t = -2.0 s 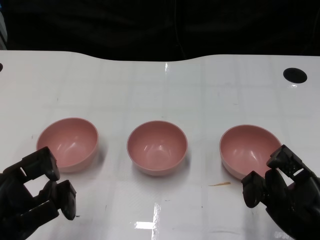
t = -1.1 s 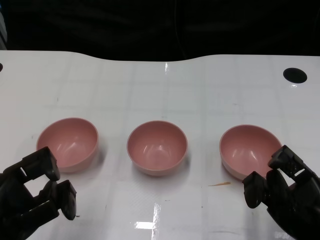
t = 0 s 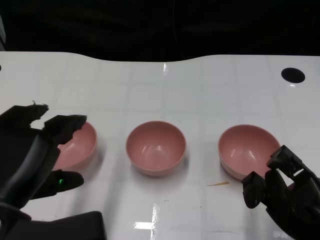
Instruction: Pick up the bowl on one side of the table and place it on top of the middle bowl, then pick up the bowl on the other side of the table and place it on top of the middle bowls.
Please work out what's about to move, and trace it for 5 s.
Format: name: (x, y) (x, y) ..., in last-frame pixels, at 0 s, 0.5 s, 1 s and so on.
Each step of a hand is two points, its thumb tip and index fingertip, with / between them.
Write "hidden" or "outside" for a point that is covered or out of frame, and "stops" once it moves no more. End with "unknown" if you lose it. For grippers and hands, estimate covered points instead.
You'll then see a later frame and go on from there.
pink bowl: (67, 145) (67, 145) (67, 145) (67, 145) (67, 145) (67, 145) (67, 145) (67, 145) (67, 143) (70, 137) (81, 123)
left robot hand: (82, 180)/(82, 122) (93, 190)/(96, 135) (85, 189)/(89, 139) (84, 188)/(87, 139) (83, 181)/(87, 137) (84, 179)/(90, 140) (80, 182)/(88, 148) (80, 179)/(88, 149) (78, 176)/(82, 153) (85, 164)/(85, 144) (93, 154)/(92, 132)

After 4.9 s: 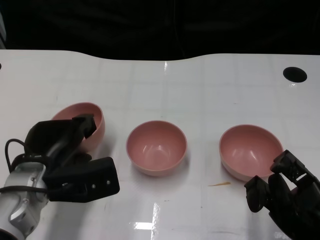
pink bowl: (75, 128) (101, 103) (137, 96) (162, 105) (162, 117) (160, 126) (158, 134) (158, 138) (156, 141) (155, 143) (154, 145)
left robot hand: (90, 157)/(88, 136) (105, 138)/(110, 116) (131, 132)/(142, 112) (151, 139)/(166, 121) (151, 150)/(166, 132) (150, 157)/(164, 138) (149, 165)/(163, 144) (147, 170)/(160, 152) (149, 177)/(165, 148) (153, 185)/(170, 141) (156, 190)/(175, 135)

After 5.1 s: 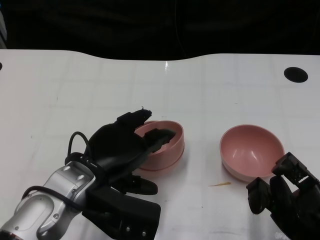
pink bowl: (251, 153) (251, 153) (251, 153) (251, 153) (251, 153) (251, 153) (252, 153) (253, 152) (255, 152) (252, 150) (249, 144)
left robot hand: (157, 189)/(174, 134) (140, 157)/(154, 125) (94, 178)/(101, 156) (82, 228)/(66, 189) (76, 236)/(61, 197) (79, 231)/(62, 192) (81, 228)/(62, 189) (82, 227)/(63, 188) (82, 226)/(64, 188) (84, 225)/(65, 187) (86, 225)/(67, 187)
right robot hand: (256, 212)/(274, 172) (257, 212)/(275, 172) (258, 210)/(276, 171) (264, 193)/(270, 167) (266, 173)/(251, 159) (246, 182)/(228, 151) (236, 189)/(217, 149) (242, 194)/(225, 155) (248, 199)/(233, 161) (246, 191)/(232, 160) (242, 177)/(234, 155)

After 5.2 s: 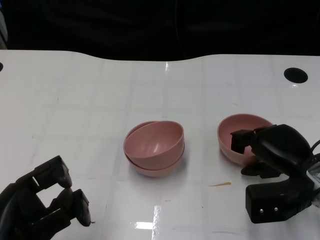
pink bowl: (248, 140) (246, 128) (235, 110) (202, 88) (185, 90) (161, 102) (153, 110) (151, 117) (151, 123) (152, 127) (152, 132)
left robot hand: (87, 225)/(68, 187) (87, 225)/(69, 187) (88, 225)/(69, 187) (90, 225)/(73, 188) (91, 225)/(73, 188) (91, 223)/(74, 187) (92, 223)/(74, 187) (92, 225)/(75, 188) stops
right robot hand: (242, 172)/(237, 152) (241, 160)/(237, 139) (235, 144)/(229, 122) (210, 127)/(201, 106) (196, 129)/(185, 109) (178, 141)/(166, 123) (173, 147)/(159, 132) (172, 154)/(156, 139) (171, 158)/(156, 144) (171, 161)/(155, 147) (170, 165)/(155, 150)

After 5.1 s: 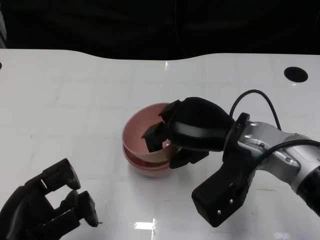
pink bowl: (153, 133) (153, 134) (154, 135) (151, 140) stops
right robot hand: (170, 166)/(154, 151) (170, 166)/(154, 152) (170, 166)/(154, 152) (174, 182)/(137, 142) (175, 180)/(139, 137) (179, 167)/(150, 115) (183, 154)/(160, 93) (216, 124)/(201, 110) (238, 175)/(241, 141) (255, 208)/(270, 163) (265, 212)/(280, 168)

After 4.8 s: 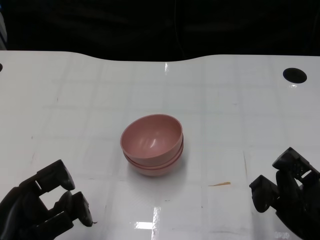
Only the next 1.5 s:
right robot hand: (261, 211)/(275, 166) (267, 214)/(284, 173) (268, 218)/(287, 181) (266, 217)/(286, 181)

